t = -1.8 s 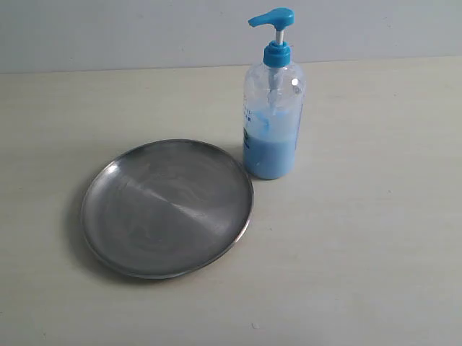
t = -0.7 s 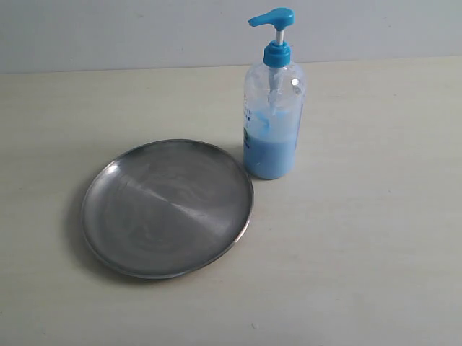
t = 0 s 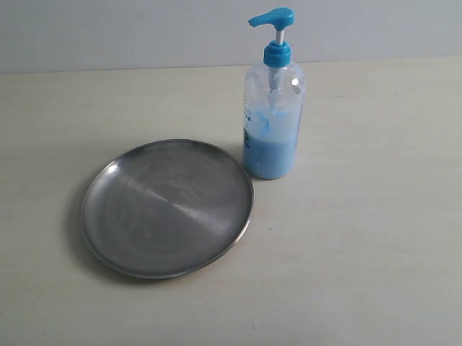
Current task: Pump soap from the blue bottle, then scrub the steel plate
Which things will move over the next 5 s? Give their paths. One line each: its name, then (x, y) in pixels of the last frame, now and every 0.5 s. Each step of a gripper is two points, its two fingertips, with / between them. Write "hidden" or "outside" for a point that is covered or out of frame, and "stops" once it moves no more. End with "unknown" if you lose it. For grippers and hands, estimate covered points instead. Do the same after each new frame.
robot's right gripper: outside outside outside outside outside outside outside outside (399, 126)/(400, 126) (373, 122)/(373, 122) (365, 91)/(365, 91)

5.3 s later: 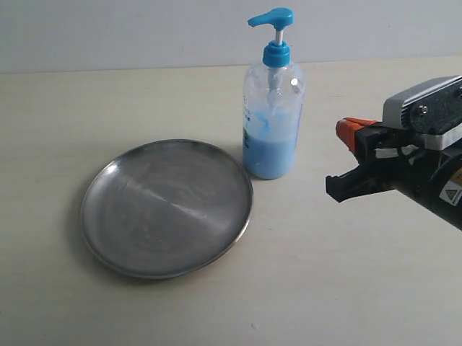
robot's right gripper: (339, 129)/(339, 128) (318, 137)/(318, 137) (296, 153)/(334, 135) (285, 141)/(339, 118) (263, 125)/(321, 96) (252, 129)/(306, 106) (243, 122)/(295, 104) (242, 115)/(294, 101) (241, 110)/(290, 96) (242, 110)/(286, 95) (235, 117)/(277, 93)

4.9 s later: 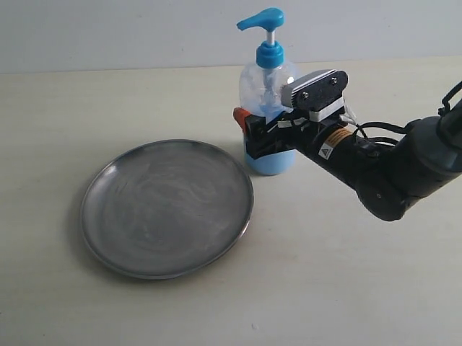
blue soap pump bottle: (270, 105) (262, 103) (253, 102) (246, 102) (240, 103) (238, 104) stops
robot's right gripper: (237, 114)/(280, 94) (234, 122)/(274, 89) (232, 122)/(269, 87) (210, 128)/(245, 89) (214, 126)/(249, 87) (214, 126)/(249, 87) (214, 126)/(249, 88) (214, 126)/(250, 88) (212, 128)/(247, 89) stops

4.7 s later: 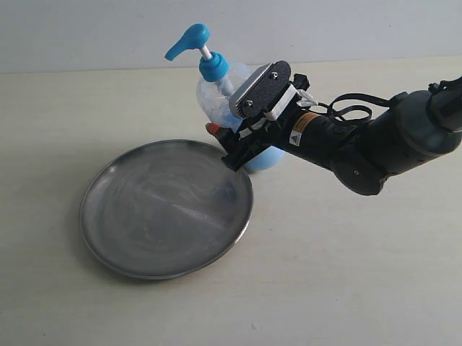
robot's left gripper: outside outside outside outside outside outside (42, 86)/(42, 86) (115, 48)/(115, 48) outside (189, 17)/(189, 17) (198, 24)/(199, 24)

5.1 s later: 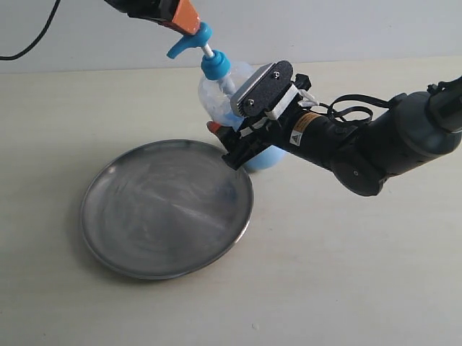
blue soap pump bottle: (237, 105) (240, 104) (243, 105) (234, 107) (230, 108) (230, 108) (230, 109) (229, 110) (225, 111) stops
round steel plate: (167, 208) (167, 208) (167, 208) (160, 212) (157, 214) (157, 214) (157, 214) (156, 214) stops
robot's left gripper: (198, 24)/(199, 24) (203, 28)/(203, 28) (216, 44)/(216, 44) (223, 94)/(224, 94) outside (197, 19)/(198, 19) (193, 24)/(194, 24) (201, 54)/(201, 54) outside (159, 39)/(160, 40) (161, 29)/(162, 29)
robot's right gripper: (210, 126)/(246, 88) (212, 125)/(248, 87) (212, 125)/(248, 88) (203, 129)/(239, 91) (204, 129)/(239, 91) (204, 129)/(239, 91) (202, 131)/(237, 92) (201, 133)/(235, 93) stops

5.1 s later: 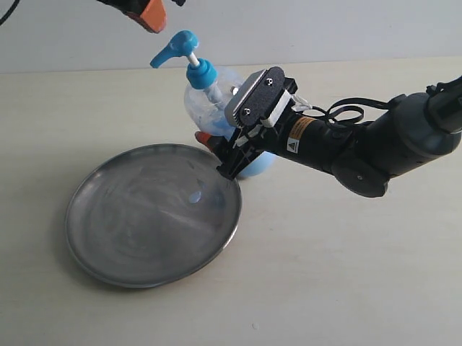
blue soap pump bottle: (224, 111) (224, 111) (223, 112) (223, 113) (223, 113) (226, 113) (229, 112) (227, 111) (230, 109) (245, 104) (256, 99)
robot's left gripper: (160, 19)/(161, 19) (179, 19)/(180, 20) (187, 32)/(187, 32) (184, 31)/(184, 31) (182, 41)/(183, 41) (192, 52)/(192, 52) (200, 59)/(200, 59) (199, 22)/(200, 22) outside outside (147, 87)/(148, 87)
robot's right gripper: (199, 135)/(231, 94) (199, 135)/(231, 94) (198, 137)/(230, 95) (197, 139)/(228, 96) (196, 139)/(227, 96) (197, 138)/(229, 96) (199, 136)/(231, 95) (199, 134)/(232, 94) (201, 129)/(237, 92) (214, 115)/(256, 88) (224, 100)/(270, 87)

